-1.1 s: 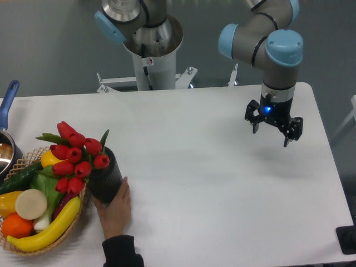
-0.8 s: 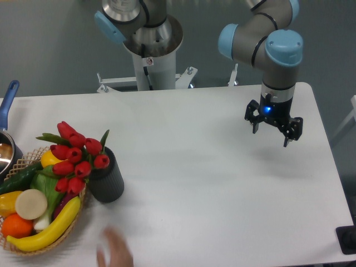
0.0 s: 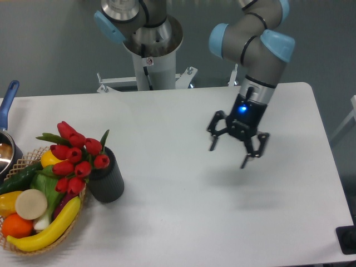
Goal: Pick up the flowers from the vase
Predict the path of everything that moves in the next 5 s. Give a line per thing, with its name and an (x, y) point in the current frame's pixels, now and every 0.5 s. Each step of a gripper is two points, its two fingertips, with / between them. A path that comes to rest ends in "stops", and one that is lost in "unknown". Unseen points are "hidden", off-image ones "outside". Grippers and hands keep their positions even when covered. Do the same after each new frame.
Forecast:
red tulip bouquet: (79, 159) (79, 159) (79, 159) (79, 159) (78, 159) (77, 146) (76, 133) (75, 121) (125, 105) (179, 104) (237, 143)
gripper: (244, 165)/(215, 150) (179, 165)/(153, 143) (128, 162)/(107, 136) (107, 174)/(90, 145) (85, 175)/(78, 161) (84, 168)/(84, 168) (77, 156)/(77, 156) (75, 139)/(75, 139) (96, 117)/(96, 117) (164, 120)/(164, 120) (242, 155)/(240, 155)

